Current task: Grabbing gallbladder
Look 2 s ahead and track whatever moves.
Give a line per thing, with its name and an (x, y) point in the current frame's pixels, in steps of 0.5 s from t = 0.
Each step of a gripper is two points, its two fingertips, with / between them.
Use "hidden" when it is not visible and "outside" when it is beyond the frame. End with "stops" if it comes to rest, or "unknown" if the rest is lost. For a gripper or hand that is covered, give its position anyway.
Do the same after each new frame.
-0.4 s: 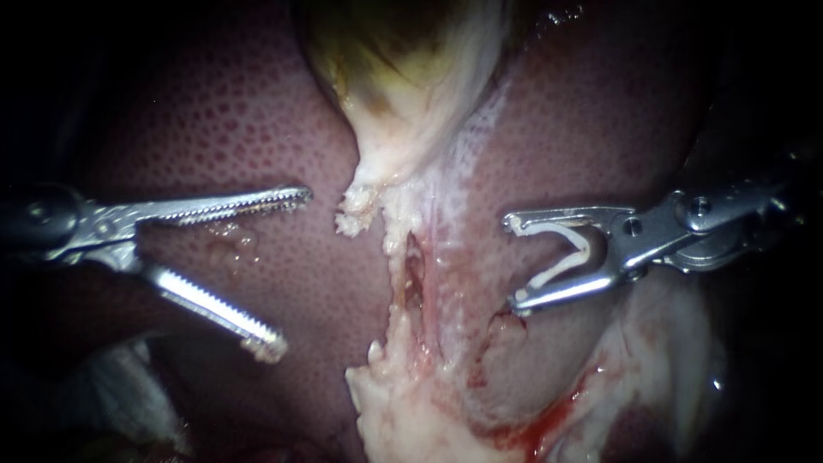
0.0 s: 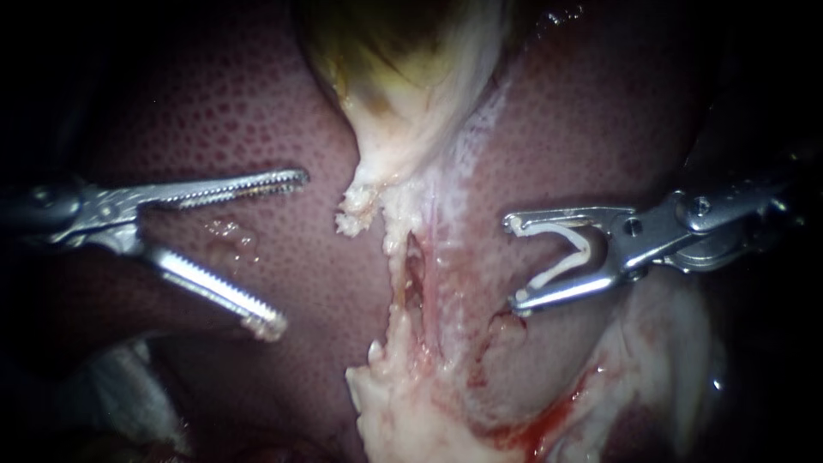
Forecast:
yellow-green gallbladder: (401, 77) (401, 77) (401, 77) (398, 74) (385, 66)
left gripper: (306, 177)/(283, 329) (356, 156)/(348, 262) (388, 193)/(386, 207) (362, 183)/(359, 198) (316, 153)/(313, 170)

